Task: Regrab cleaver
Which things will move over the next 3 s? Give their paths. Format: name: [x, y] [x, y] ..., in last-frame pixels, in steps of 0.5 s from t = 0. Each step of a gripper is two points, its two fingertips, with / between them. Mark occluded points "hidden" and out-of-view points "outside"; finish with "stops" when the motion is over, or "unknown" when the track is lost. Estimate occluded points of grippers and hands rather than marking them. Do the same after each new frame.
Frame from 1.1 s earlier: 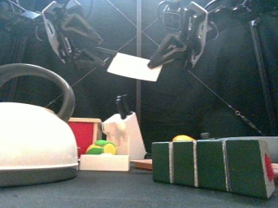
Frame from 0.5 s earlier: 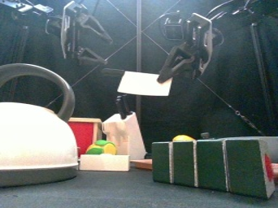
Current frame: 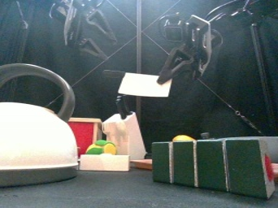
white cleaver with black handle: [142, 83] [142, 83] [141, 80] [141, 75] [141, 73] [143, 77] [145, 80]
left gripper: [116, 42]/[107, 59] [102, 43]/[103, 59] [103, 48]/[105, 62] [109, 54]/[109, 66] [114, 59]/[112, 69] [115, 64]/[112, 72] [116, 68]/[112, 74]
right gripper: [159, 83]/[160, 79] [159, 83]/[160, 79] [159, 79]/[161, 76] [160, 75]/[162, 72] [161, 73]/[163, 69] [163, 77]/[165, 73] [165, 80]/[167, 76]

